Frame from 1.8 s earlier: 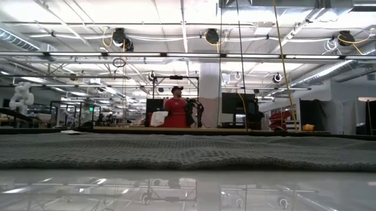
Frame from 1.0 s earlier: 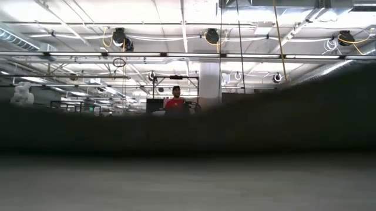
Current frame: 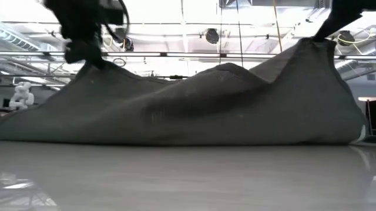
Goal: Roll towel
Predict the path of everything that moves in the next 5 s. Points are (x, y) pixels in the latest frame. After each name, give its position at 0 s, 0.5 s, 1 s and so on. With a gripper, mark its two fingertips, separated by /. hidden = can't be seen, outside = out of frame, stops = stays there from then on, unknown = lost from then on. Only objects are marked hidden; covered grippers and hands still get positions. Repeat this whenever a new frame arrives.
grey waffle-weave towel: (194, 107) (194, 114) (194, 116) (188, 120) (182, 128) (182, 134) (182, 135) (182, 135) (182, 135) (204, 137) (218, 139)
robot's left gripper: (102, 66)/(102, 66) (103, 79)/(103, 79) (86, 89)/(86, 90) (69, 99)/(69, 99) (77, 114)/(76, 115) (82, 111)/(78, 116) (72, 103)/(67, 105) (83, 110)/(77, 115) (88, 131)/(82, 138) (101, 128)/(91, 136) (131, 121)/(125, 130)
robot's right gripper: (315, 40)/(315, 40) (304, 50)/(304, 50) (290, 64)/(290, 64) (286, 87)/(286, 87) (291, 112)/(291, 112) (288, 116)/(289, 115) (290, 91)/(292, 93) (306, 108)/(306, 110) (299, 129)/(300, 129) (344, 144)/(340, 145) (348, 108)/(336, 124)

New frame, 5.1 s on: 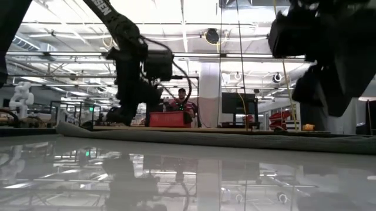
grey waffle-weave towel: (220, 139) (220, 139) (227, 141) (236, 143) (238, 144) (243, 138) (252, 129) (261, 120) (256, 102) (241, 79) (208, 83)
robot's left gripper: (135, 115)/(130, 124) (140, 120)/(141, 125) (148, 132)/(146, 140) (157, 119)/(154, 127) (225, 80)/(222, 84) (310, 105)/(323, 117) (346, 138)/outside (363, 123)/(365, 124) outside outside outside
robot's right gripper: (352, 96)/(337, 113) (346, 115)/(336, 113) (373, 158)/(362, 155) (361, 130)/(345, 137) outside outside outside outside outside outside (244, 3)/(244, 3)

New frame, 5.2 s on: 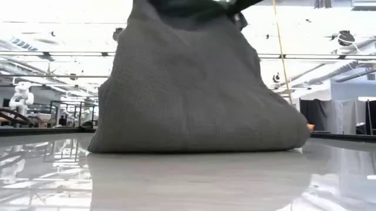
grey waffle-weave towel: (194, 88) (182, 98) (164, 119) (163, 125) (169, 121) (170, 123) (172, 129) (175, 132) stops
robot's left gripper: outside (136, 38)/(136, 39) (118, 80)/(118, 80) (122, 97)/(122, 98) (141, 79)/(142, 79) (136, 96)/(136, 97) (124, 108)/(127, 111) (139, 112)/(144, 114) (139, 113)/(141, 111) (147, 101)/(151, 103) (153, 106)/(153, 110)
robot's right gripper: (228, 14)/(228, 14) (203, 29)/(203, 29) (185, 77)/(185, 77) (188, 89)/(188, 89) (202, 56)/(202, 56) (202, 95)/(202, 95) (203, 108)/(203, 108) (207, 106)/(207, 105) (186, 92)/(183, 92) (196, 105)/(192, 108) (230, 115)/(222, 119)

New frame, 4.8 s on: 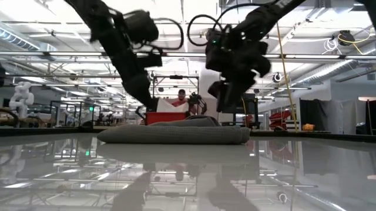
grey waffle-weave towel: (175, 132) (175, 132) (175, 132) (176, 132) (176, 128) (177, 128) (180, 134) (184, 133) (194, 133) (199, 134) (199, 135)
robot's left gripper: (152, 104)/(153, 108) (160, 119)/(158, 125) (166, 120)/(165, 125) (167, 129)/(167, 131) (168, 107)/(168, 107) (143, 89)/(143, 89) (137, 115)/(137, 115) (140, 113)/(140, 113) (137, 112)/(137, 112) (140, 102)/(140, 102) (136, 102)/(137, 101)
robot's right gripper: (226, 105)/(218, 111) (226, 123)/(219, 126) (226, 121)/(217, 124) (227, 123)/(218, 127) (236, 137)/(226, 139) (251, 139)/(238, 140) (232, 96)/(215, 100) (192, 136)/(185, 135) (199, 131)/(198, 131) (222, 137)/(209, 135) (249, 107)/(228, 106)

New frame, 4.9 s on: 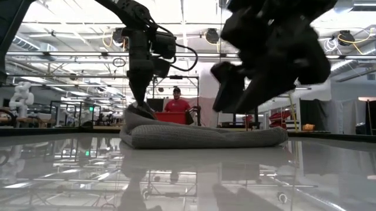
grey waffle-weave towel: (199, 134) (200, 135) (201, 137) (202, 138) (202, 139) (193, 139) (179, 140) stops
robot's left gripper: (140, 105)/(140, 104) (148, 81)/(148, 77) (166, 99)/(153, 99) (145, 150)/(125, 156) (104, 150)/(74, 154) (102, 145)/(74, 148) (83, 142)/(53, 143) (148, 99)/(135, 98) (180, 76)/(184, 75) (165, 110)/(171, 107) (155, 127)/(165, 124)
robot's right gripper: (235, 110)/(215, 110) (285, 138)/(264, 133) (276, 146)/(258, 137) (282, 147)/(264, 142) (276, 97)/(257, 98) (229, 118)/(223, 117) (249, 136)/(244, 132) (249, 103)/(241, 105) (238, 108)/(239, 109) (234, 123)/(238, 125) (226, 145)/(230, 147)

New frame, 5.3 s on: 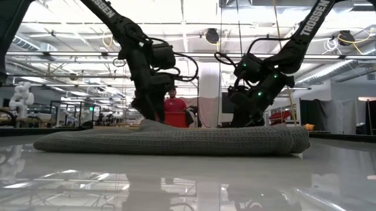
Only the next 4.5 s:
grey waffle-weave towel: (176, 141) (176, 141) (176, 141) (187, 135) (198, 129) (211, 94) (216, 73) (236, 75) (235, 90) (227, 106)
robot's left gripper: (154, 125)/(162, 120) (160, 129)/(165, 126) (163, 127)/(163, 127) (163, 127)/(163, 127) (166, 110)/(166, 110) (172, 30)/(172, 30) outside outside outside (181, 41)/(181, 40)
robot's right gripper: (228, 137)/(231, 139) (226, 128)/(229, 131) (224, 130)/(230, 133) (226, 145)/(229, 146) (233, 125)/(233, 125) (239, 38)/(239, 38) outside outside outside (245, 56)/(245, 56)

